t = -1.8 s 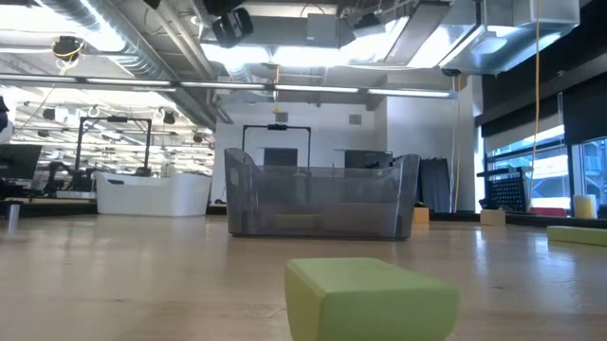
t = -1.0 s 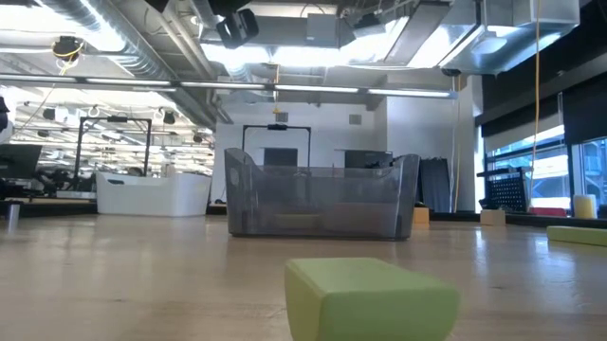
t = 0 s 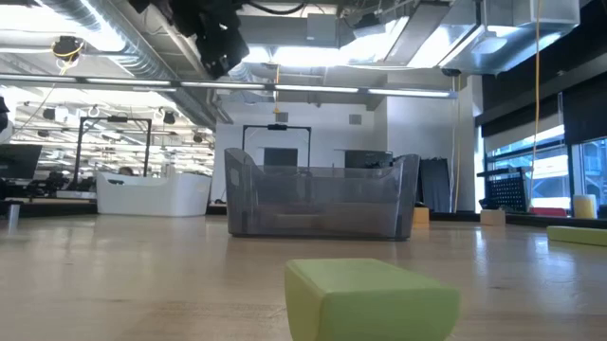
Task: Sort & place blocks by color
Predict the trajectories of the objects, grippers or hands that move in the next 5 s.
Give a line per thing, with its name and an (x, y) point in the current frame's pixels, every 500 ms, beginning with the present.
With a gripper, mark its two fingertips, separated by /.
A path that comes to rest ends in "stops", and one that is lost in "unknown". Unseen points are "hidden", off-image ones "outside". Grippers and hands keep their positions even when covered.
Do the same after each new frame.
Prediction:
robot's left gripper: (248, 52)/(239, 26) (239, 49)/(228, 32) (230, 26)/(219, 12) (230, 25)/(219, 11) (230, 26)/(221, 10) (232, 23)/(223, 6) stops
robot's right gripper: outside outside outside outside outside outside outside (585, 116)/(601, 109) (588, 215)/(595, 206) (582, 245)/(591, 237) (583, 251)/(588, 247)

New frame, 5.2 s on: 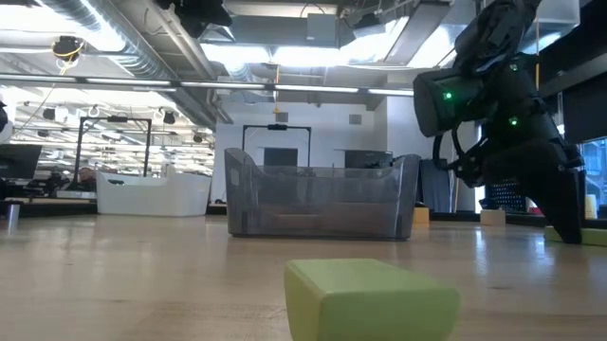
long green block: (580, 236) (531, 141) (580, 38) hidden hidden hidden hidden hidden hidden hidden hidden
robot's left gripper: (232, 22)/(223, 5) (229, 22)/(219, 5) (230, 21)/(218, 7) (232, 22)/(221, 9) (232, 23)/(222, 9) (232, 25)/(223, 10) (232, 26)/(223, 12) (138, 68)/(124, 44) (18, 50)/(17, 19) outside outside
robot's right gripper: (573, 247)/(578, 243) (524, 138)/(529, 141) outside outside outside outside outside outside outside/(455, 13) outside outside

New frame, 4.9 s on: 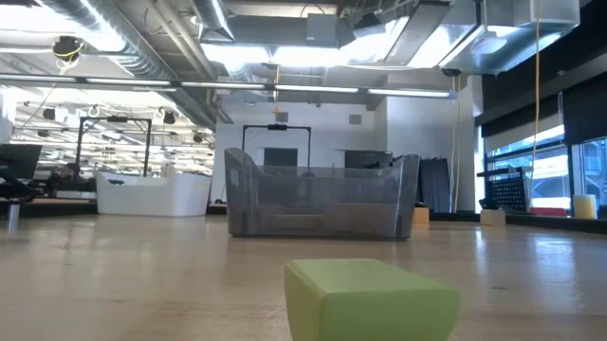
tan wooden block: hidden hidden hidden hidden hidden hidden hidden (140, 113) (170, 140) (171, 168) hidden
robot's left gripper: outside outside outside outside outside outside outside (138, 115)/(148, 114) (178, 144)/(186, 143) (173, 184)/(181, 184) (170, 194)/(180, 194)
robot's right gripper: outside outside outside outside outside outside outside outside outside/(338, 10) stops

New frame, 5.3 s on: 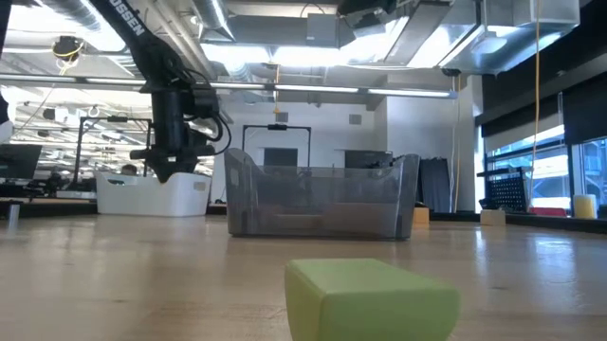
robot's left gripper: (172, 194)/(182, 194) (172, 194)/(182, 194) (184, 188)/(194, 187) (245, 129)/(250, 125) (259, 116)/(260, 113) (280, 102)/(277, 104) (280, 140)/(276, 141) (259, 156)/(254, 154) (253, 158)/(248, 155) (257, 152)/(253, 147) (254, 152)/(249, 147)
robot's right gripper: outside/(339, 13) outside/(339, 13) outside/(339, 14) (335, 14)/(346, 28) (336, 34)/(348, 45) (343, 53)/(354, 62) (341, 60)/(352, 69) (320, 97)/(330, 106) (355, 132)/(362, 137) (364, 175)/(372, 180) (373, 202)/(377, 204)

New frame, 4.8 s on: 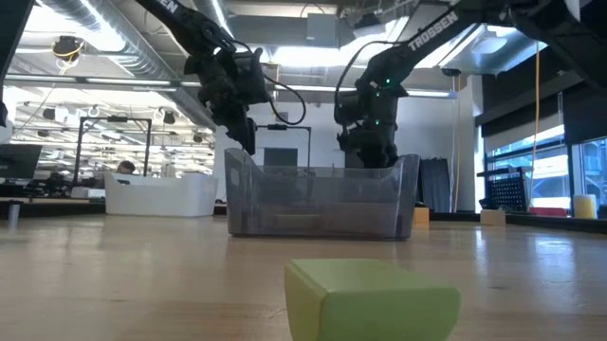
small green block: hidden hidden hidden hidden hidden (408, 122) (431, 71) hidden hidden hidden hidden
robot's left gripper: (254, 152)/(249, 147) (254, 152)/(249, 147) (254, 152)/(249, 147) (254, 152)/(249, 146) (254, 152)/(249, 146) (254, 152)/(249, 146) (261, 140)/(254, 132) stops
robot's right gripper: (371, 192)/(376, 195) (377, 211)/(380, 212) (371, 210)/(374, 211) (376, 220)/(379, 220) (382, 212)/(385, 212) (406, 164)/(409, 166) (419, 69)/(433, 76) (540, 35)/(569, 33) outside outside outside

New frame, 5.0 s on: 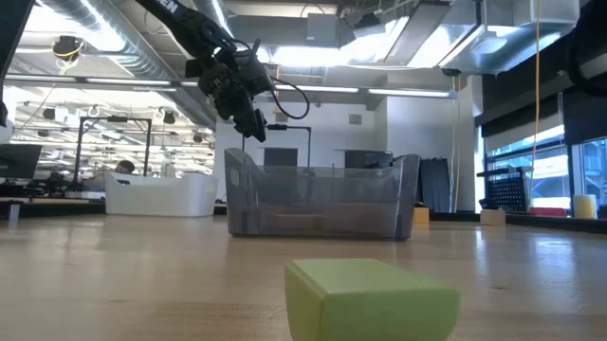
robot's left gripper: (265, 138)/(259, 130) (265, 138)/(259, 130) (265, 124)/(256, 117) (250, 80)/(237, 68) (224, 41)/(214, 27) (192, 33)/(177, 19) (184, 34)/(168, 21) stops
robot's right gripper: outside outside outside outside/(473, 41) outside/(415, 9) outside/(349, 10) (297, 17)/(336, 69) (327, 40)/(373, 72) outside/(432, 20) outside/(414, 16) (354, 74)/(468, 113)

